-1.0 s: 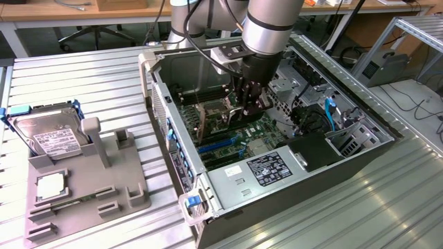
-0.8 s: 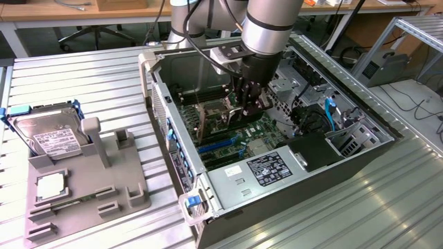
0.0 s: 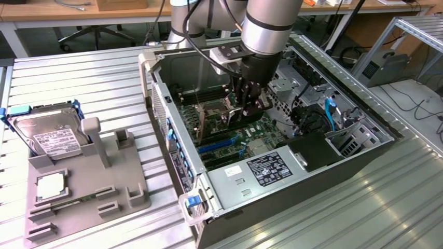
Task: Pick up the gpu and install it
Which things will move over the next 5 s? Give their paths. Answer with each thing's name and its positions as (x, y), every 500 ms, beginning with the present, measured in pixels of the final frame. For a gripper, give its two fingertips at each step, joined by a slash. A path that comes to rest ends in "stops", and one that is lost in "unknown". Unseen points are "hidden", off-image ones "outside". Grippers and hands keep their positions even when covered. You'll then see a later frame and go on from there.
graphics card with metal bracket: (231, 120) (231, 121) (230, 122) (230, 122) (229, 123) (227, 126) (225, 129) (221, 132) (218, 134) stops
gripper: (239, 113)/(243, 118) (240, 114)/(243, 119) (240, 114)/(244, 120) (239, 115)/(242, 120) (236, 116)/(240, 121) (235, 118)/(238, 123) (233, 122)/(237, 127) (227, 126)/(230, 132) (225, 127)/(229, 133) stops

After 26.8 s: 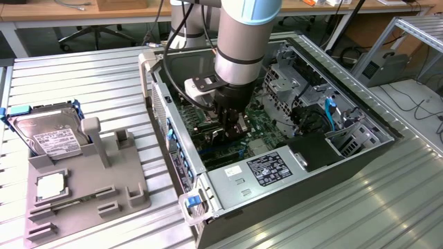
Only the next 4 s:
gripper: (223, 132)/(226, 138) (223, 132)/(226, 138) (221, 130)/(227, 140) (221, 129)/(228, 139) (222, 125)/(228, 135) stops

